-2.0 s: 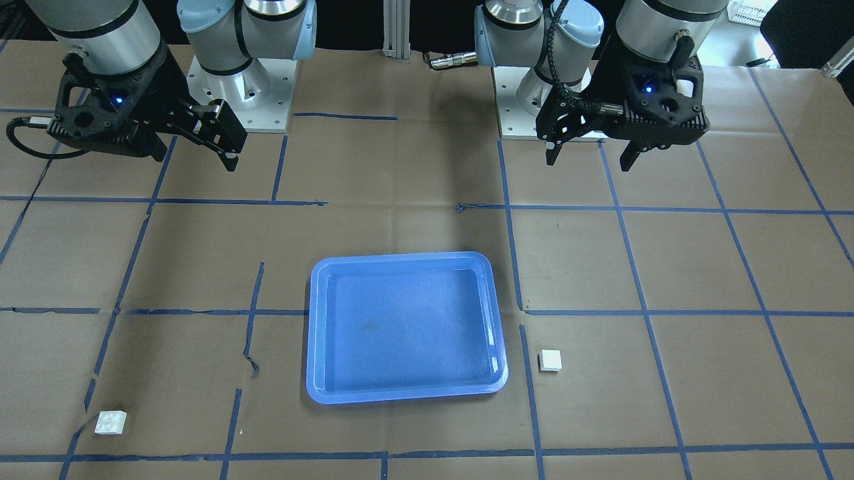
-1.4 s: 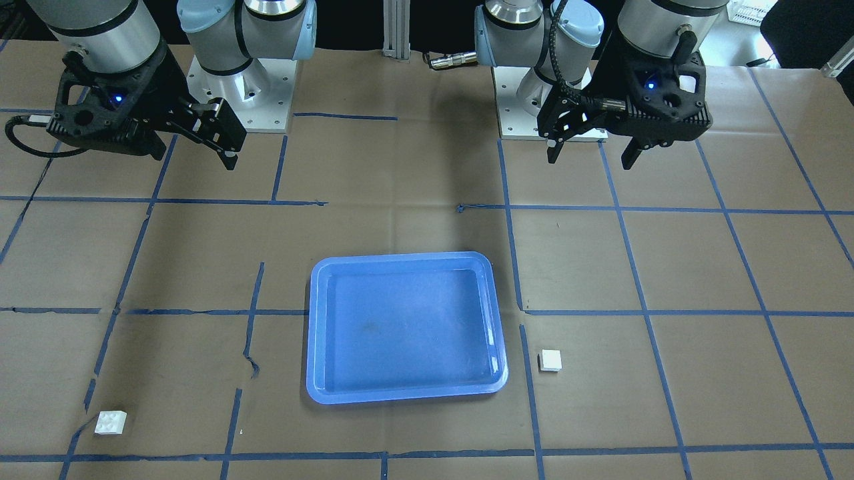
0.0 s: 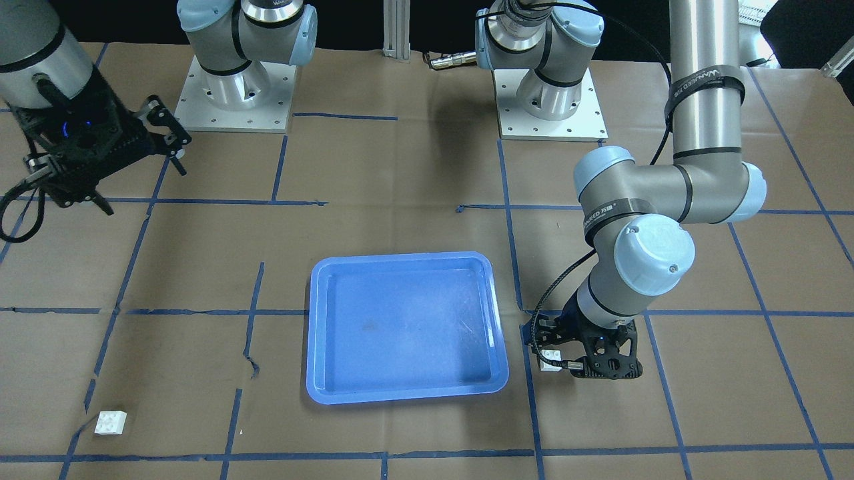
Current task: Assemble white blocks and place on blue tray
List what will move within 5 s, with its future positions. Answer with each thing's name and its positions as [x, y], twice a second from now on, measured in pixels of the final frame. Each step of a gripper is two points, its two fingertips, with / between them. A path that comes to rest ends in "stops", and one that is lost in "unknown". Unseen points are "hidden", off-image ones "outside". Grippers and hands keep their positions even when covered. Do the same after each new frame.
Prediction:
white block: [550, 360] [550, 361] [550, 363] [525, 354] [484, 339] [443, 323] [424, 317] [421, 319] stops
white block: [111, 423] [111, 423] [111, 423] [111, 423] [111, 423] [111, 423] [109, 422] [106, 422] [103, 421] [105, 395] [152, 367]
robot's left gripper: [589, 333]/[536, 333] [574, 342]/[526, 343] [566, 345]/[532, 345] [559, 350]/[540, 350] [493, 337]/[474, 329] [437, 315]/[426, 299] [417, 310]/[414, 292] [414, 317]/[412, 299] [415, 325]/[410, 290] [422, 309]/[413, 258] [451, 224]/[436, 165]
robot's right gripper: [185, 174]/[119, 207] [95, 229]/[49, 289] [10, 323]/outside [17, 362]/outside [72, 366]/[50, 427] [106, 377]/[85, 435] [114, 388]/[95, 442] [116, 397]/[102, 435] [105, 409]/[97, 431] [87, 390]/[77, 414] [154, 345]/[149, 367]

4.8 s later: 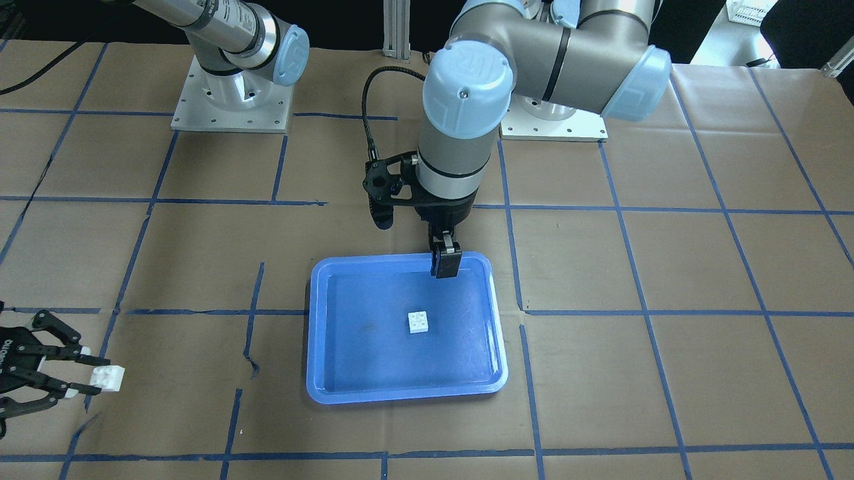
white block: [107, 379] [202, 354] [296, 329] [348, 322] [377, 320] [390, 321] [397, 321] stops
robot's left gripper: [432, 270]/[422, 214] [476, 191]/[449, 134] [539, 170]/[476, 139] [564, 152]/[492, 148] [575, 165]/[502, 162] [605, 169]/[532, 170] stops
robot's right gripper: [109, 367]/[101, 390] [213, 326]/[210, 348] [303, 317]/[304, 337] [369, 310]/[370, 328] [393, 315]/[393, 333] [395, 312]/[395, 329] stops

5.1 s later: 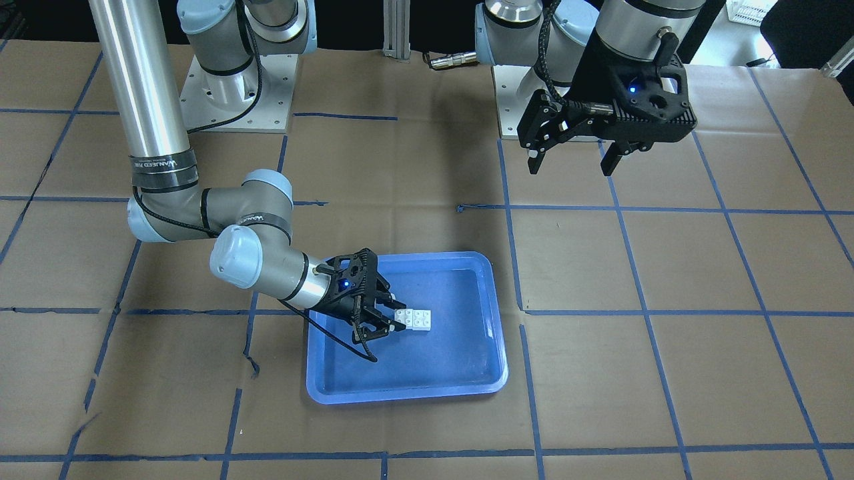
robot's right gripper: [402, 309]/[401, 326] [404, 308]/[404, 325] [404, 309]/[404, 326] [404, 310]/[404, 327] [404, 309]/[404, 328] [403, 303]/[402, 334] [402, 301]/[397, 348] [391, 312]/[373, 361] [349, 298]/[312, 343] [292, 275]/[239, 309] [233, 224]/[167, 234]

